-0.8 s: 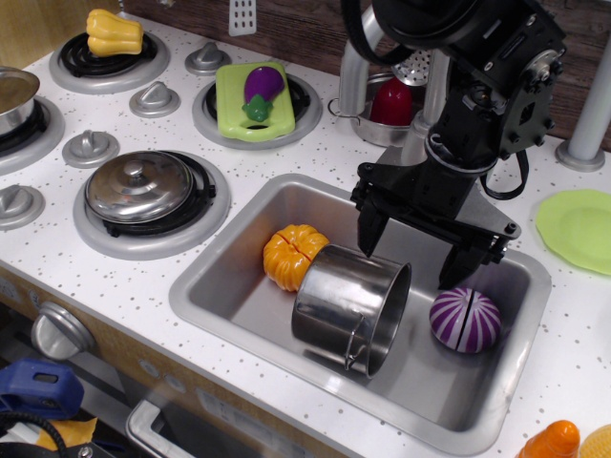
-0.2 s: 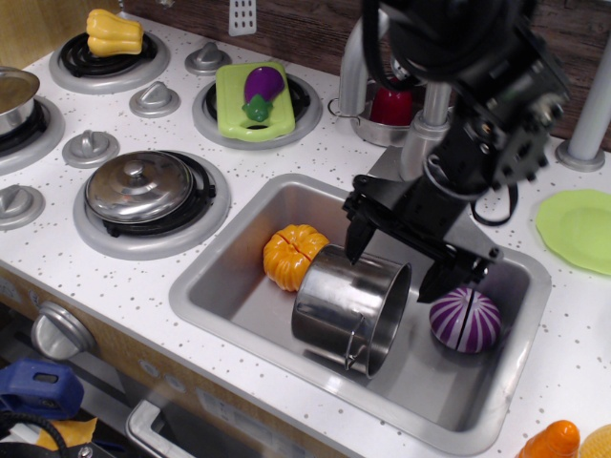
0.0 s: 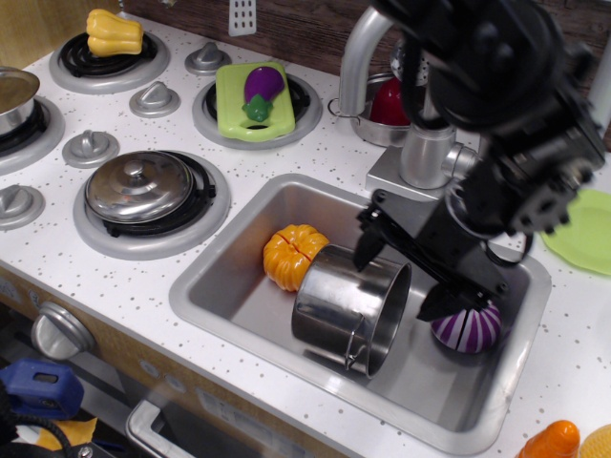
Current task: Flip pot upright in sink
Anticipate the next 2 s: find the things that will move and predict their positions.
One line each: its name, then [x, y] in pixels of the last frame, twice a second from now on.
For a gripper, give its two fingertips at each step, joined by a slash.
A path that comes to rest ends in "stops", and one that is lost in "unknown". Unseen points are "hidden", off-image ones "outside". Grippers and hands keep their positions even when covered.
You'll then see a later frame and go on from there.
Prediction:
black robot gripper: [358, 269]/[420, 318] [348, 275]/[398, 329] [329, 267]/[379, 324] [313, 259]/[357, 303] [311, 273]/[338, 292]

